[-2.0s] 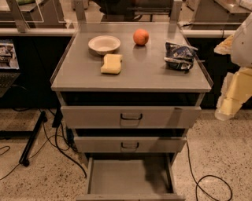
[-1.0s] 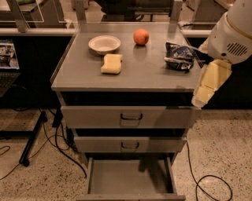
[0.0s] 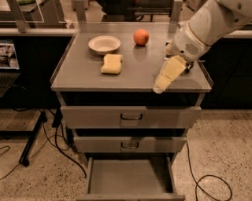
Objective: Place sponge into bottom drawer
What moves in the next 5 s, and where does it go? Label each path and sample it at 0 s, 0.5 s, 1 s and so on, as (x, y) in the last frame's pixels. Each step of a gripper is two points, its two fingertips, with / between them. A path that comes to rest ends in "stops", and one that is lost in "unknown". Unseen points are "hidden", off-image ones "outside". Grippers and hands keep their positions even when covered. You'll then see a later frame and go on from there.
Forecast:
robot gripper: (157, 91)/(157, 67) (135, 82)/(138, 61) (130, 80)/(133, 60) (120, 76)/(124, 57) (110, 73)/(116, 55) (104, 70)/(110, 53) (103, 71)/(110, 55) (104, 74)/(110, 58) (105, 75)/(110, 61) (106, 73)/(109, 64) (107, 72)/(109, 65)

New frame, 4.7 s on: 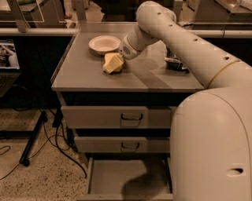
yellow sponge: (113, 63) (113, 63) (111, 61) (110, 62) (111, 68) (115, 73) (122, 82) (130, 92) (136, 104) (140, 108) (143, 111)
robot gripper: (107, 72)/(109, 66) (107, 72)/(109, 65) (106, 71)/(108, 65) (109, 73)/(110, 65) (114, 80)/(115, 71) (119, 85)/(119, 76) (126, 96)/(125, 83) (133, 109)/(131, 94) (136, 124)/(136, 107) (135, 126)/(137, 109) (135, 128)/(139, 111)

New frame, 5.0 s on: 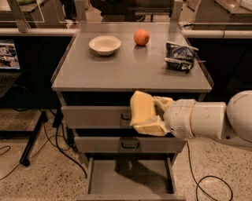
yellow sponge: (143, 111) (147, 119) (151, 128) (154, 140) (156, 148) (156, 150) (158, 154) (158, 159) (158, 163) (158, 166) (157, 170)
robot gripper: (135, 128)/(139, 111) (138, 135)/(142, 119) (141, 142)/(146, 127) (145, 152)/(150, 137) (147, 159)/(152, 146) (148, 160)/(152, 147) (150, 163)/(154, 152) (150, 167)/(154, 157) (150, 170)/(154, 160) (149, 173)/(153, 164) (149, 175)/(153, 167)

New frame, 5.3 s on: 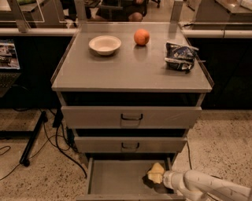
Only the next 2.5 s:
yellow sponge: (157, 172) (152, 174) (150, 175) (149, 176) (148, 178) (147, 180)
robot gripper: (148, 177)/(152, 169) (145, 177)/(148, 171) (143, 178)/(147, 172) (142, 178)/(146, 172) (141, 178)/(145, 172) (139, 179)/(145, 171)

